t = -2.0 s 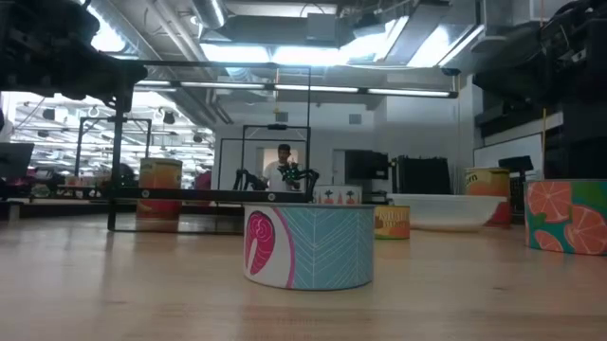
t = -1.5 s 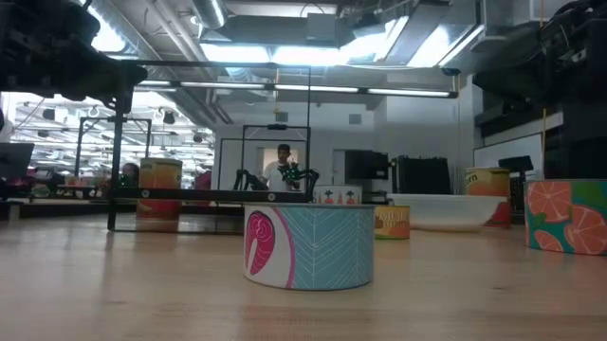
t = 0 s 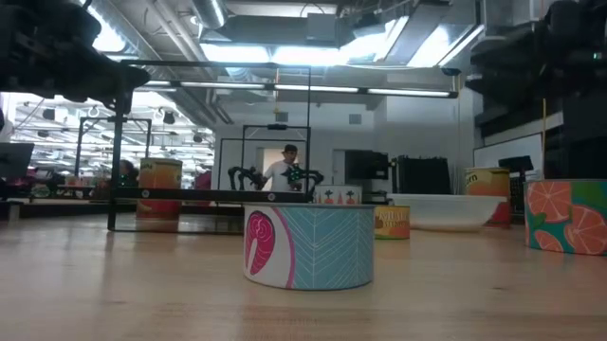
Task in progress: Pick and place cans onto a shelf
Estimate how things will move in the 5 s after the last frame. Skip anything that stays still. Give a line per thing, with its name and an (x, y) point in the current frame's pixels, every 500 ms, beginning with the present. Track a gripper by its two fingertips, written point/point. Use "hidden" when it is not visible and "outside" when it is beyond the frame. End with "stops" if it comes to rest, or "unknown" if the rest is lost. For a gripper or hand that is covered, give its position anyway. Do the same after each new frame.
orange corn can: (488, 198) (488, 198) (488, 198) (488, 198) (488, 198) (488, 198) (488, 198) (488, 198) (488, 198) (482, 198) (468, 197)
robot's right gripper: (470, 59)/(465, 83) (459, 50)/(467, 65) (450, 96)/(465, 103) (452, 135)/(469, 140) (453, 160)/(470, 162) (459, 170)/(475, 170) (470, 176)/(480, 175) (473, 176)/(477, 176) (474, 177)/(477, 176) (470, 176)/(472, 176) (461, 171)/(461, 171)

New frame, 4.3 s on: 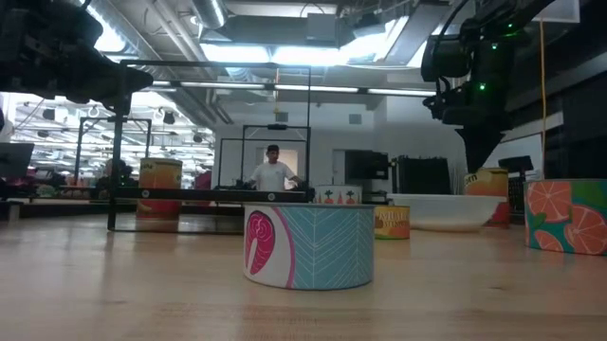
orange corn can: (487, 198) (473, 197) (430, 162) (363, 129) (308, 138) (292, 159) (294, 171) (293, 171) (290, 171) stops
robot's right gripper: (473, 177)/(475, 176) (467, 176)/(468, 176) (429, 138)/(429, 138) (364, 97)/(364, 97) (308, 116)/(308, 116) (297, 141)/(297, 141) (298, 148)/(298, 148) (297, 148)/(297, 148) (292, 146)/(293, 146) stops

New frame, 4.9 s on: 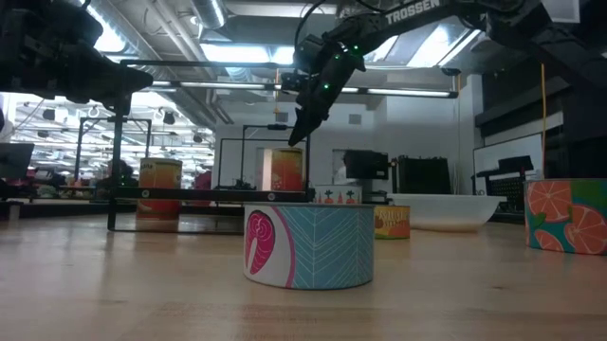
robot's right gripper: (290, 145)/(291, 145) (284, 141)/(284, 141) (272, 134)/(274, 135) (276, 145)/(278, 145) (273, 143)/(276, 144) (274, 145)/(277, 145) (274, 152)/(277, 152) (280, 152)/(280, 152) (277, 140)/(277, 140) (284, 142)/(284, 142) (282, 145)/(282, 145)

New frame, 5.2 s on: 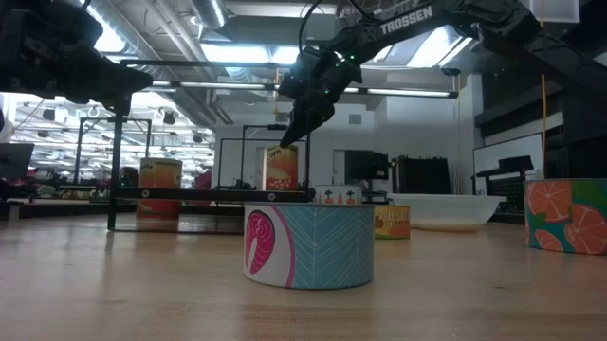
robot's left gripper: (148, 79)/(148, 79) (148, 79)/(148, 79) (148, 79)/(148, 79) (151, 60)/(151, 60) (162, 52)/(161, 49) (164, 50)/(163, 44) (176, 52)/(176, 48) (155, 110)/(153, 111) (149, 147)/(144, 149) (147, 161)/(142, 163) (145, 162)/(145, 162)
robot's right gripper: (282, 145)/(282, 146) (282, 145)/(282, 146) (283, 142)/(281, 144) (320, 67)/(316, 72) (372, 14)/(364, 24) (405, 60)/(399, 67) (401, 91)/(397, 94) (402, 106)/(398, 109) stops

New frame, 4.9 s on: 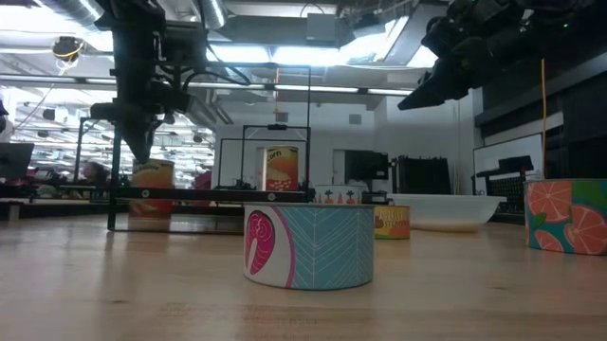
orange green-beans can: (152, 189) (148, 189) (178, 151) (210, 136) (236, 136) (237, 155) (239, 159) (239, 163) (240, 168) stops
robot's left gripper: (145, 162)/(145, 162) (148, 162)/(147, 162) (174, 128)/(174, 128) (214, 85)/(214, 85) (232, 119)/(232, 119) (234, 136)/(234, 136) (235, 137)/(235, 137) (237, 146)/(237, 146) stops

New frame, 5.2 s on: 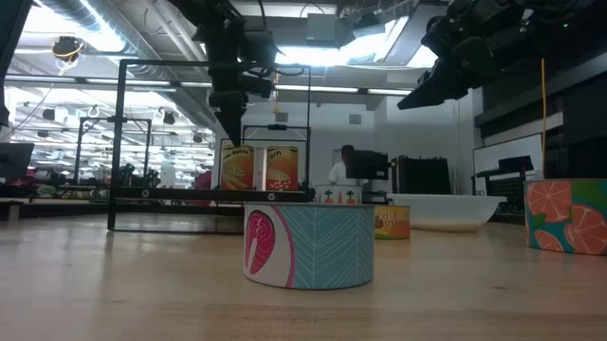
robot's left gripper: (238, 145)/(238, 146) (237, 131)/(237, 133) (223, 63)/(224, 59) outside outside outside outside outside outside outside outside

